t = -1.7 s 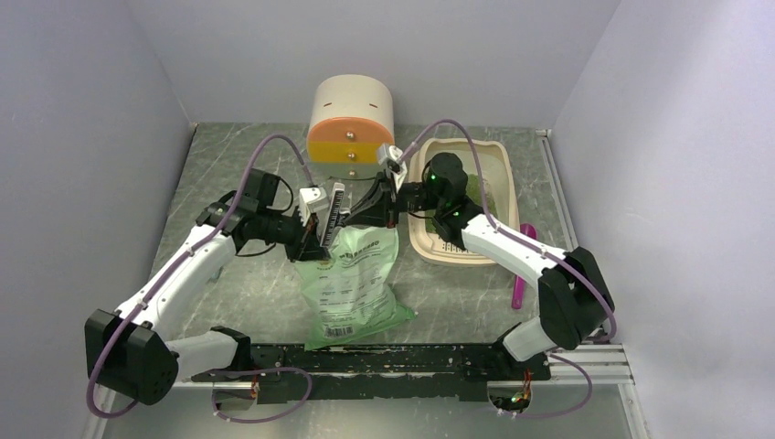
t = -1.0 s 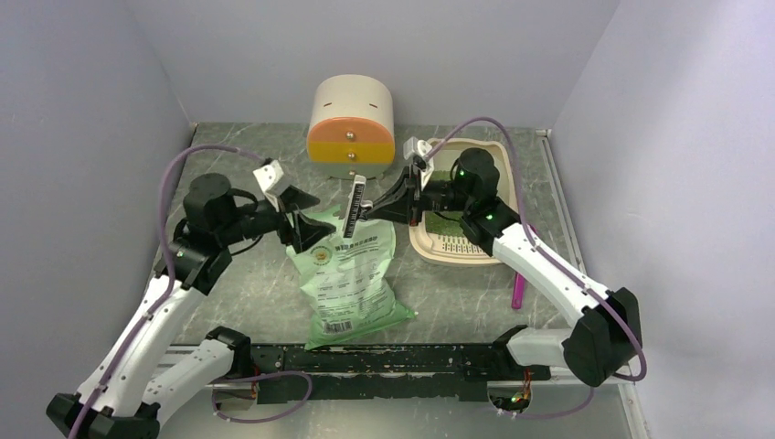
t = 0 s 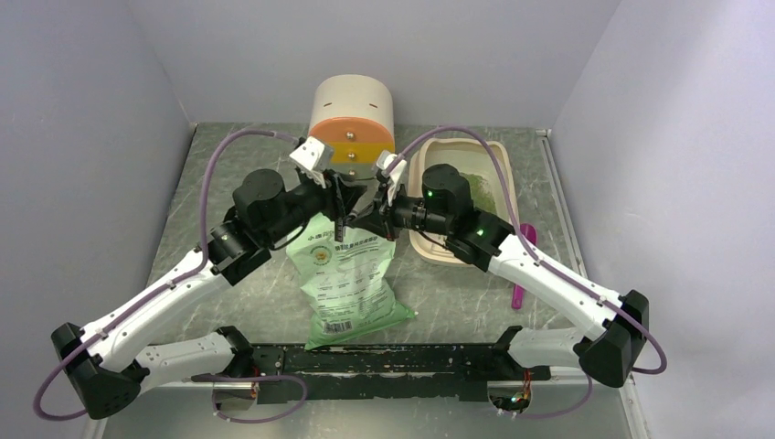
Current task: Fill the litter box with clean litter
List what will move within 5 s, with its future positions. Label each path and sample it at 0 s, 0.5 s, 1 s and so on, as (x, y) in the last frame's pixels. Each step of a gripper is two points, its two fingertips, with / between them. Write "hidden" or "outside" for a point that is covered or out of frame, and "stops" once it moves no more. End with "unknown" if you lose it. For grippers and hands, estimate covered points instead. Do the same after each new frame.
black-and-white bag clip: (341, 213) (343, 212) (345, 220) (345, 222) (345, 220) (357, 197) (343, 191) (338, 189) (352, 177) (358, 172) (344, 190)
robot's left gripper: (356, 178)/(367, 186) (355, 179)/(362, 183) (355, 186)/(362, 189) (354, 187)/(360, 189) (353, 186)/(359, 189) (302, 196)/(336, 200) (296, 236)/(331, 231) (309, 234)/(344, 246) (327, 215)/(340, 245) (318, 246)/(329, 271) (319, 266)/(320, 267)
robot's right gripper: (354, 217)/(355, 216) (352, 220)/(357, 214) (347, 215)/(358, 202) (351, 228)/(358, 217) (354, 223)/(355, 222) (368, 198)/(369, 197) (349, 190)/(349, 189) (345, 191)/(345, 190) (370, 167)/(370, 166) (371, 170)/(371, 169) (351, 189)/(351, 188)

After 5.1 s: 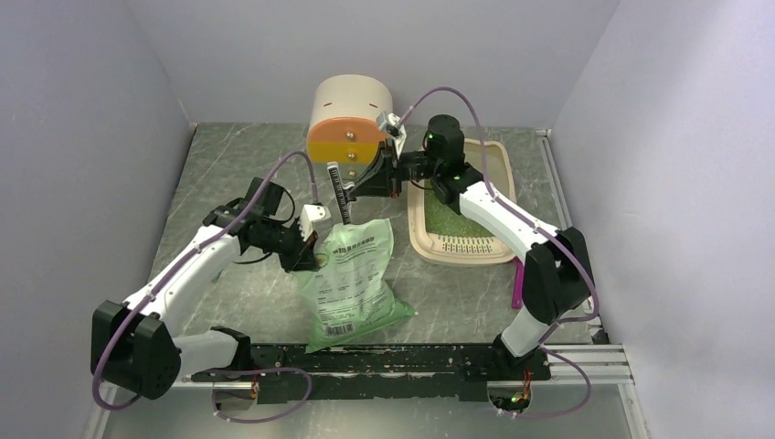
black-and-white bag clip: (341, 193) (335, 206) (330, 216) (324, 217) (319, 218) (331, 203) (360, 168) (392, 193) (408, 211) (411, 224) (411, 226)
robot's left gripper: (319, 267)/(319, 267) (321, 263)/(321, 263) (320, 260)/(321, 260) (318, 259)/(318, 259) (316, 258)/(316, 259) (317, 255)/(317, 255) (314, 235)/(322, 248) (284, 207)/(311, 215) (271, 246)/(298, 231) (281, 255)/(304, 239) (296, 246)/(302, 243)
robot's right gripper: (349, 191)/(349, 190) (338, 208)/(338, 207) (338, 212)/(337, 211) (330, 211)/(329, 210) (325, 211)/(324, 210) (334, 212)/(334, 211) (370, 167)/(370, 167) (409, 202)/(409, 201) (413, 206)/(414, 205) (419, 222)/(419, 221) (411, 222)/(412, 221)

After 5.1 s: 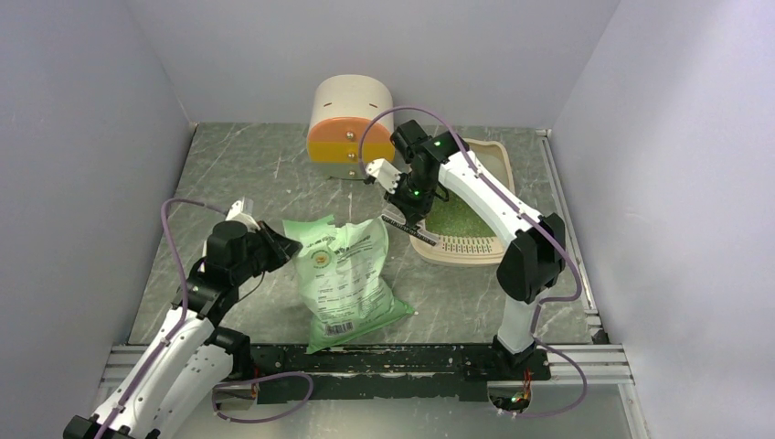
green litter bag: (346, 280) (349, 277) (356, 261) (356, 261) (356, 261) (356, 261) (356, 261) (356, 265) (357, 269) stops
black-and-white bag clip: (411, 227) (411, 198) (427, 235) (429, 272) (431, 295) (417, 264) (396, 201) (354, 193) (326, 207) (319, 212) (319, 222)
robot's left gripper: (299, 244)/(300, 243) (310, 237)/(310, 237) (317, 199)/(322, 199) (268, 212)/(296, 207) (277, 223)/(305, 215) (294, 228)/(321, 219) (292, 225)/(319, 215) (300, 223)/(322, 217) (317, 225)/(319, 225) (323, 229)/(323, 229) (323, 234)/(324, 234)
robot's right gripper: (411, 222)/(412, 221) (415, 195)/(416, 194) (434, 233)/(436, 233) (438, 293)/(439, 293) (438, 295)/(439, 295) (433, 290)/(434, 290) (408, 205)/(409, 204) (342, 192)/(343, 191) (328, 204)/(328, 202) (327, 199)/(327, 198) (329, 218)/(328, 217)

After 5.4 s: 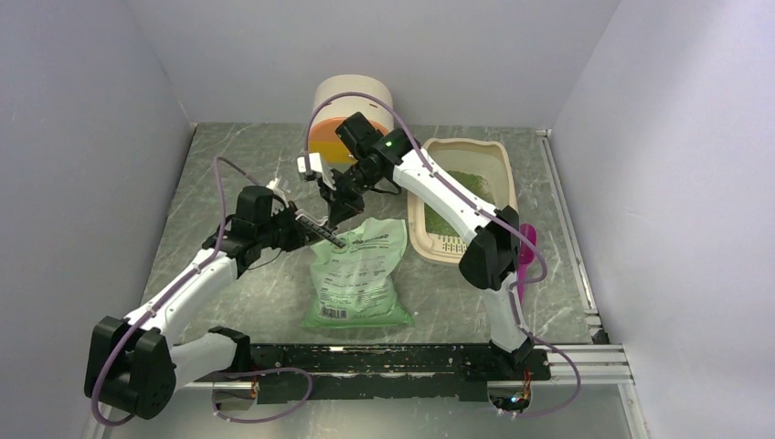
black-and-white bag clip: (320, 229) (327, 223) (334, 217) (330, 220) (326, 223) (322, 226) (321, 225) (322, 224) (339, 200) (355, 177) (386, 149)
robot's left gripper: (321, 237)/(322, 236) (311, 236)/(325, 237) (318, 222)/(333, 234) (337, 237)/(338, 238) (333, 243)/(333, 244) (334, 244)/(335, 245) (334, 245)/(334, 246) (332, 244)/(333, 245) (327, 245)/(328, 246) (320, 209)/(334, 227) (348, 207)/(358, 235)
robot's right gripper: (330, 223)/(330, 222) (342, 218)/(342, 217) (346, 213)/(346, 212) (347, 211)/(347, 210) (339, 219)/(339, 217) (330, 221)/(330, 216) (326, 220)/(326, 218) (328, 213)/(328, 212) (330, 219)/(330, 218) (354, 172)/(355, 171) (412, 137)/(413, 136)

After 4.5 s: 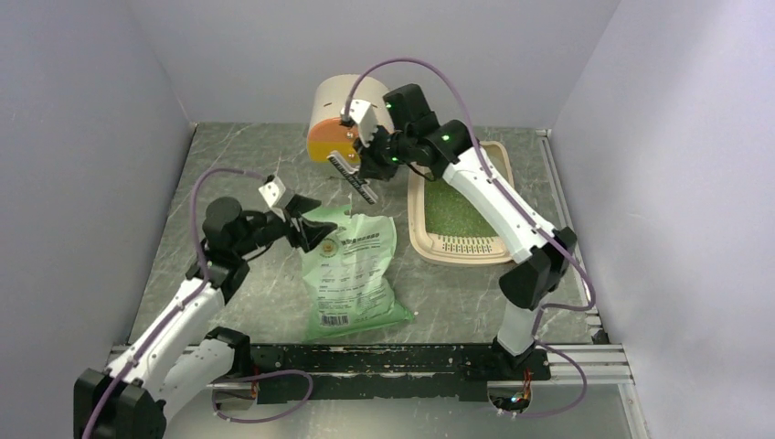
green litter bag: (351, 274) (351, 278) (349, 278) (349, 273) (350, 271) (350, 270) (350, 270) (347, 258) (326, 214) (326, 232) (330, 242)
black-and-white bag clip: (355, 177) (386, 150) (398, 144) (413, 233) (421, 290) stops
robot's left gripper: (321, 203)/(336, 224) (354, 214)/(363, 243) (355, 223)/(367, 247) (340, 199)/(357, 225) (285, 224)/(317, 226) (283, 241)/(312, 232) (314, 241)/(325, 236) (324, 234)/(325, 234) (313, 216)/(313, 216) (308, 234)/(309, 234) (311, 242)/(321, 249)
robot's right gripper: (361, 172)/(362, 171) (412, 136)/(412, 135) (410, 143)/(411, 143) (420, 226)/(421, 225) (410, 277)/(433, 268) (379, 211)/(406, 205) (360, 234)/(379, 231) (360, 237)/(360, 237) (358, 231)/(358, 231) (356, 239)/(356, 238) (364, 244)/(364, 244)

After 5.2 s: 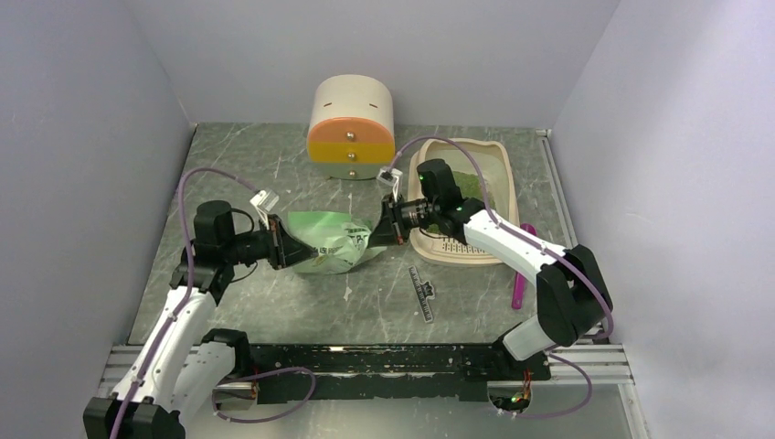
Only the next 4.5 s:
green litter bag: (332, 241) (328, 248) (324, 241) (321, 229) (324, 228) (326, 224) (329, 221) (336, 224) (341, 230) (344, 234)
robot's left gripper: (316, 251)/(317, 251) (310, 259)/(310, 259) (306, 247)/(306, 247) (290, 212)/(291, 212) (292, 210)/(292, 210) (285, 196)/(285, 196) (256, 165)/(268, 164) (349, 199)/(360, 220) (338, 198)/(346, 226) (345, 227)/(345, 228)
robot's right gripper: (365, 243)/(365, 243) (369, 263)/(372, 254) (355, 252)/(356, 245) (371, 232)/(371, 232) (359, 235)/(362, 220) (347, 222)/(347, 222) (352, 227)/(352, 227) stops

